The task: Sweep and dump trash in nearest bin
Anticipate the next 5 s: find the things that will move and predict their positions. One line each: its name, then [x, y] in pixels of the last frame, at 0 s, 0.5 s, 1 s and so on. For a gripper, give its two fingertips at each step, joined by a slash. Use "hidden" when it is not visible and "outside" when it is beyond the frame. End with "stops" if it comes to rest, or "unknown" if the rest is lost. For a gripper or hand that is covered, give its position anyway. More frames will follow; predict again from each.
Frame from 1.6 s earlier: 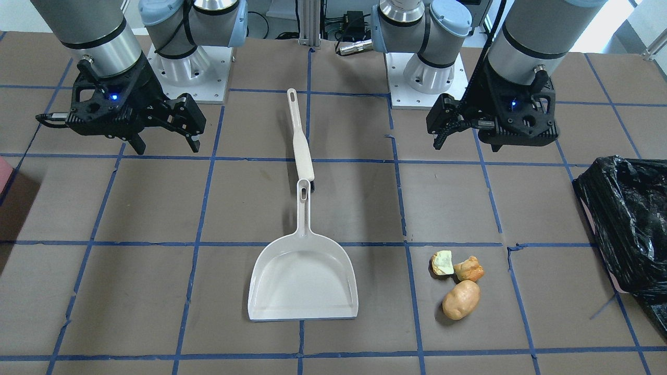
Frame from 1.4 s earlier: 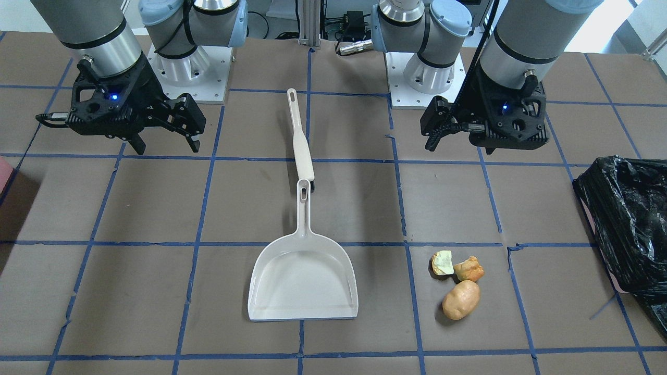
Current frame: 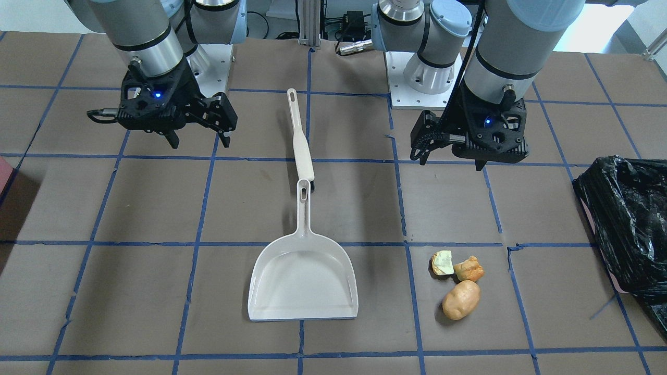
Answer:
white dustpan: [303, 269] [303, 269] [303, 269] [303, 269] [303, 269] [303, 269] [303, 269] [303, 269] [304, 270] [309, 283] [326, 289]
robot's left gripper: [473, 167]/[422, 161] [475, 167]/[425, 162] [445, 187]/[399, 180] [377, 222]/[334, 215] [340, 215]/[300, 209] [324, 209]/[287, 203] [323, 201]/[287, 196] [322, 199]/[286, 194] [316, 203]/[288, 199] [310, 207]/[296, 205] [341, 218]/[326, 215]
robot's right gripper: [227, 145]/[179, 145] [259, 130]/[216, 129] [268, 99]/[230, 99] [289, 86]/[253, 87] [297, 102]/[262, 102] [306, 105]/[271, 105] [313, 105]/[278, 106] [309, 107]/[275, 110] [306, 108]/[274, 111] [306, 111]/[274, 115] [310, 118]/[278, 120]

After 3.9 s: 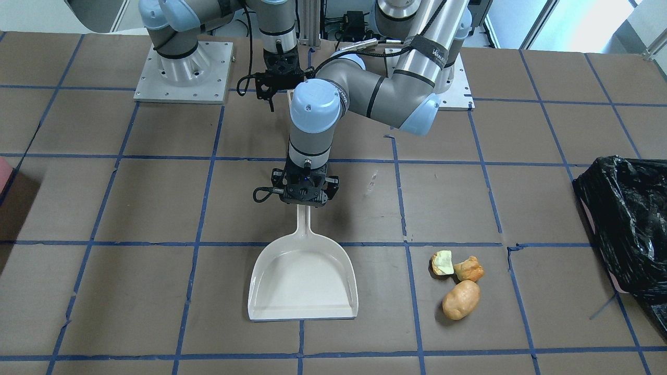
white dustpan: [303, 269] [309, 282] [319, 292] [379, 271] [438, 250] [493, 232] [517, 243] [535, 254] [526, 261] [517, 264] [512, 259]
white brush with black bristles: [301, 144] [301, 144] [301, 144] [302, 146] [302, 147] [304, 149] [322, 154] [342, 167] [366, 212] [386, 248] [392, 262]
robot's left gripper: [318, 202]/[287, 198] [309, 206]/[296, 204] [335, 218]/[320, 215] [403, 208]/[389, 202] [479, 191]/[465, 183] [558, 182]/[547, 171] [600, 201]/[590, 190] [601, 222]/[592, 210] [590, 226]/[580, 215] [576, 229]/[567, 218] [570, 228]/[561, 217]
robot's right gripper: [307, 107]/[274, 111] [306, 110]/[273, 114] [310, 118]/[278, 120] [310, 118]/[278, 120] [308, 119]/[282, 121] [305, 120]/[296, 121] [317, 122]/[307, 123] [341, 134]/[330, 136] [370, 182]/[359, 184] [378, 203]/[366, 204] [379, 217]/[368, 218]

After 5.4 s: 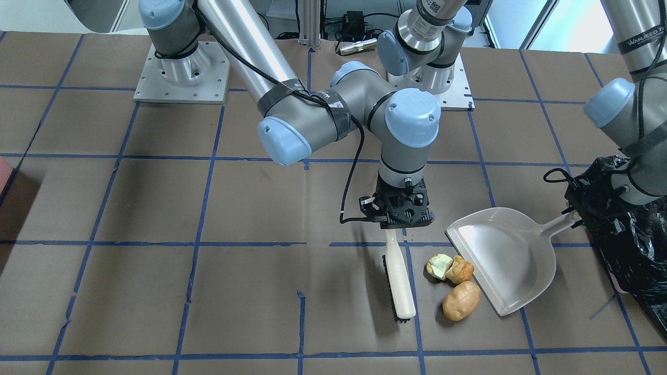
white brush with black bristles: [398, 274] [407, 281] [416, 289] [425, 294] [438, 290] [461, 263] [483, 237] [483, 229] [456, 242] [455, 243] [473, 233]
brown potato: [461, 300] [461, 300] [461, 300] [461, 300] [465, 298] [480, 290] [496, 282] [504, 279] stops
pale yellow-green food scrap: [439, 266] [439, 266] [439, 266] [439, 266] [443, 265] [457, 259] [471, 254] [478, 252] stops
orange-brown bread piece: [460, 269] [460, 269] [460, 269] [460, 269] [460, 266] [463, 253] [465, 240] [466, 234] [465, 235] [470, 235] [479, 234]
robot's left gripper: [571, 225]/[562, 213] [571, 222]/[563, 210] [566, 223]/[559, 211] [564, 223]/[556, 212] [564, 223]/[556, 212] [564, 223]/[556, 212] [562, 222]/[555, 211] [562, 222]/[555, 211] [562, 223]/[554, 211] [558, 225]/[550, 214] [556, 224]/[548, 213]
robot's right gripper: [393, 226]/[382, 227] [413, 225]/[403, 227] [414, 237]/[403, 239] [409, 249]/[398, 251] [422, 245]/[412, 247] [448, 212]/[438, 214] [474, 191]/[463, 193] [476, 180]/[466, 182] [439, 199]/[428, 201] [436, 203]/[426, 205] [459, 193]/[449, 195]

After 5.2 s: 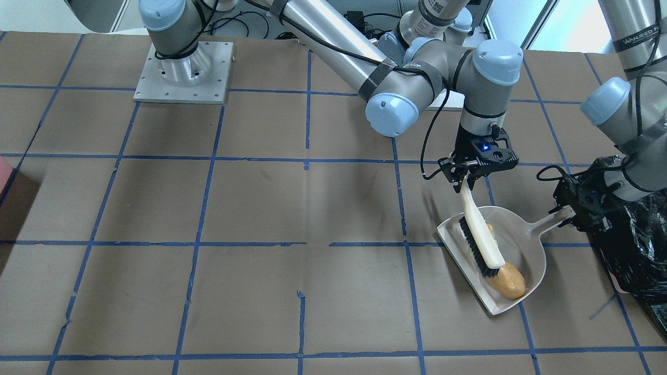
white dustpan: [499, 254] [500, 255] [503, 256] [523, 260] [567, 249] [618, 232] [645, 220] [652, 210] [660, 200] stops
white brush with black bristles: [479, 230] [477, 237] [467, 245] [398, 268] [356, 236] [324, 185] [311, 159] [311, 153] [311, 147] [309, 148] [307, 150]
brown potato: [505, 279] [506, 281] [509, 284] [536, 287] [583, 263] [637, 231] hidden hidden hidden hidden hidden
pale yellow-green food scrap: [484, 251] [486, 239] [490, 229] [507, 233] [548, 227] [597, 217] hidden hidden hidden hidden [654, 196]
orange-brown bread piece: [482, 233] [483, 241] [485, 249] [505, 259] [553, 248] [611, 231] hidden hidden hidden hidden [653, 219]
robot's left gripper: [557, 224]/[549, 213] [558, 224]/[550, 213] [559, 224]/[551, 213] [573, 225]/[563, 214] [602, 217]/[589, 207] [649, 196]/[633, 188] outside outside outside outside outside
robot's right gripper: [466, 190]/[456, 192] [469, 189]/[458, 191] [453, 198]/[442, 201] [392, 220]/[381, 222] [337, 187]/[325, 188] [317, 139]/[306, 138] [329, 115]/[318, 113] [325, 113]/[315, 113] [316, 112]/[307, 112] [310, 119]/[300, 119] [311, 119]/[301, 119]

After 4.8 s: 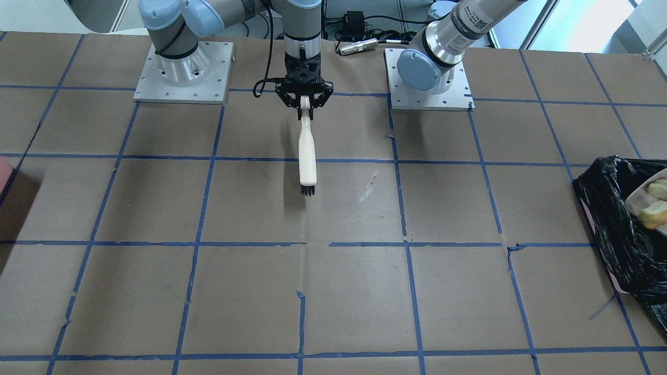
white dustpan: [657, 198] [658, 196] [660, 195] [657, 199] [649, 208] [628, 225] [586, 257] [544, 288] [489, 304] [426, 312] [371, 317]
pale yellow-green food scrap: [659, 190] [649, 204] [639, 218] hidden hidden hidden hidden [635, 224] stops
orange-brown bread piece: [653, 215] [653, 224] [652, 232] hidden hidden hidden hidden [651, 236] stops
robot's left gripper: outside outside outside outside outside outside [641, 213]/[625, 203] [584, 223]/[566, 214] [530, 227]/[513, 221] [458, 235]/[442, 231] [387, 241]/[372, 237]

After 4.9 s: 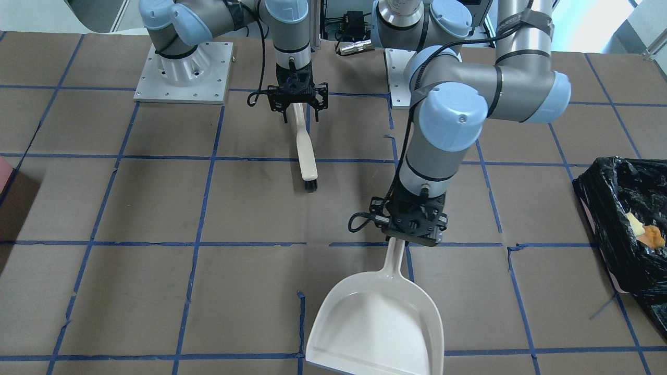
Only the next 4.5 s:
white dustpan: [377, 318] [347, 316] [316, 314] [293, 311] [293, 307] stops
robot's left gripper: [402, 241]/[386, 237] [353, 251]/[339, 247] [327, 251]/[313, 248] [314, 240]/[301, 237] [315, 236]/[300, 233] [341, 237]/[303, 230] [426, 198]/[382, 191] [481, 142]/[430, 137] [485, 124]/[433, 120] [483, 120]/[432, 117]
robot's right gripper: [315, 121]/[288, 122] [306, 117]/[270, 118] [246, 101]/[201, 100] [206, 95]/[156, 90] [193, 111]/[138, 105] [184, 118]/[129, 111] [171, 124]/[119, 116] [190, 143]/[140, 138] stops

